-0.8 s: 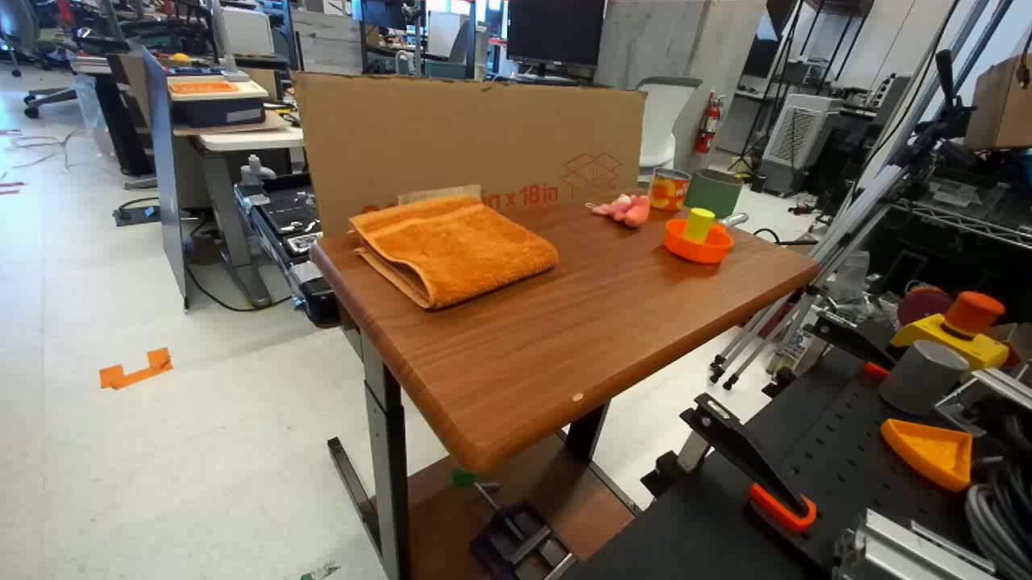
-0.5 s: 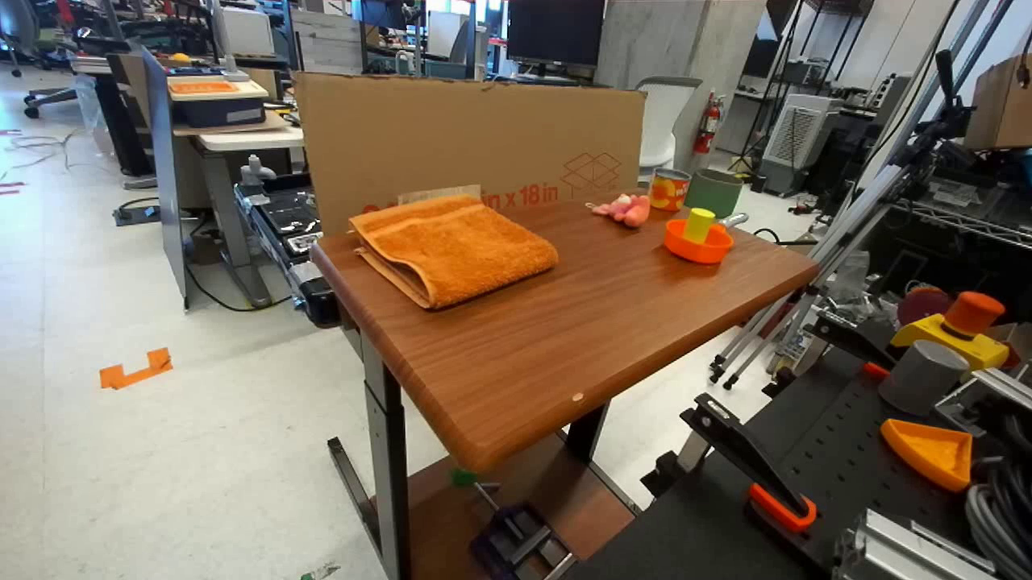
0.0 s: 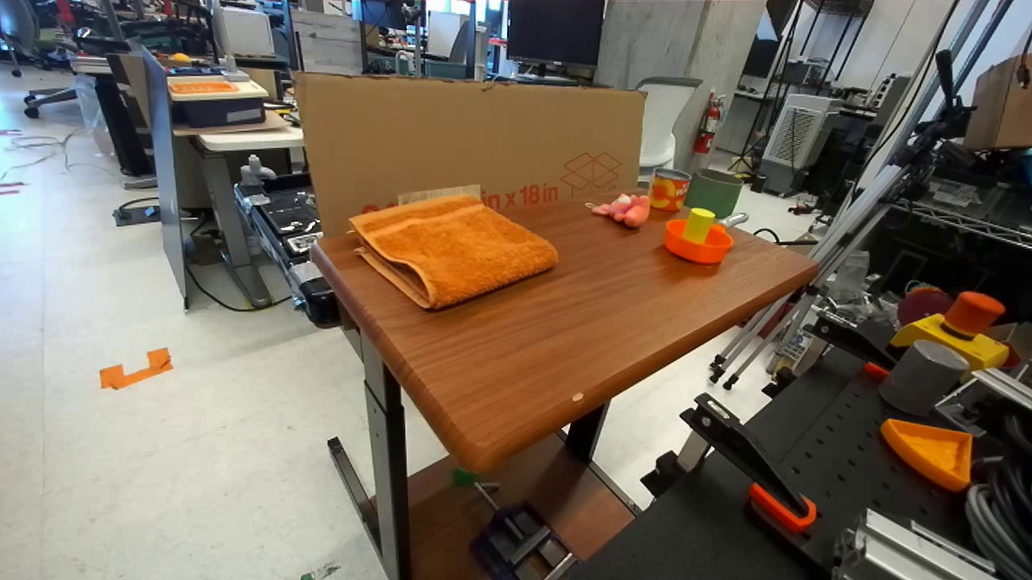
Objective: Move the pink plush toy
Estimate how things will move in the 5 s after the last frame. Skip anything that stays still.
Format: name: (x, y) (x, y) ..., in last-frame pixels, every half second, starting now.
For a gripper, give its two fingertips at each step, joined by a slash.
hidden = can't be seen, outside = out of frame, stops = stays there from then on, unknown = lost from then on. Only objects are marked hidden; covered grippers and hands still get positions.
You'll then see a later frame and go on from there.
pink plush toy: (626, 209) (626, 209) (626, 209) (626, 209) (626, 209) (626, 209) (626, 209) (629, 209) (634, 209) (628, 175) (726, 141)
gripper: outside outside outside (685, 58)/(628, 30) (648, 116)/(593, 103) (651, 163)/(597, 163) (662, 187)/(609, 195) (667, 210)/(616, 223) (649, 213)/(622, 222) (632, 182)/(618, 185) (683, 119)/(669, 122)

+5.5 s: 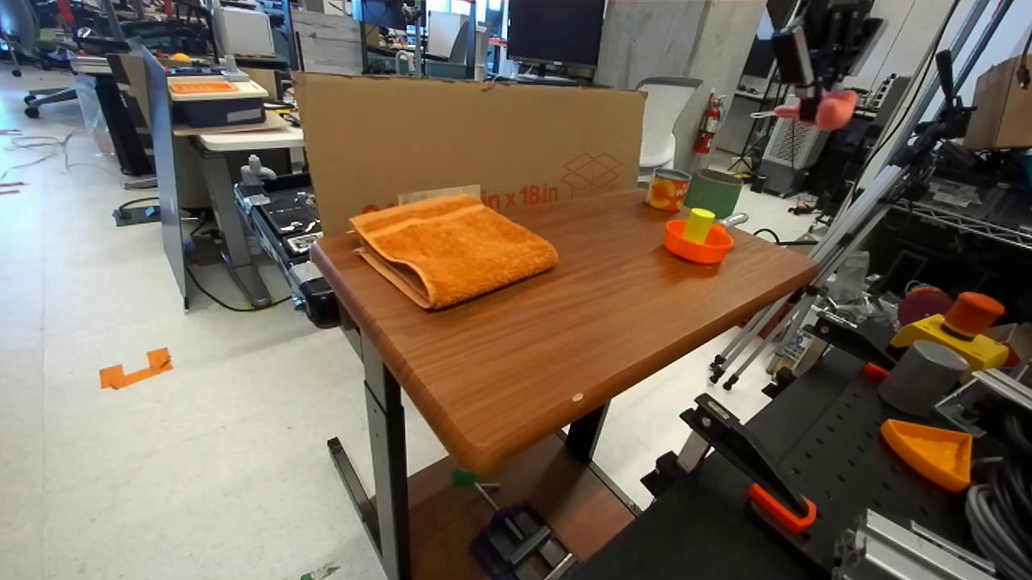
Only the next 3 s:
pink plush toy: (826, 110) (867, 133) (828, 161) (804, 209) (797, 232) (799, 240) (802, 245)
gripper: (823, 118)/(807, 121) (872, 141)/(855, 143) (833, 170)/(814, 171) (816, 217)/(797, 219) (812, 239)/(794, 243) (818, 240)/(784, 249) (843, 184)/(776, 203)

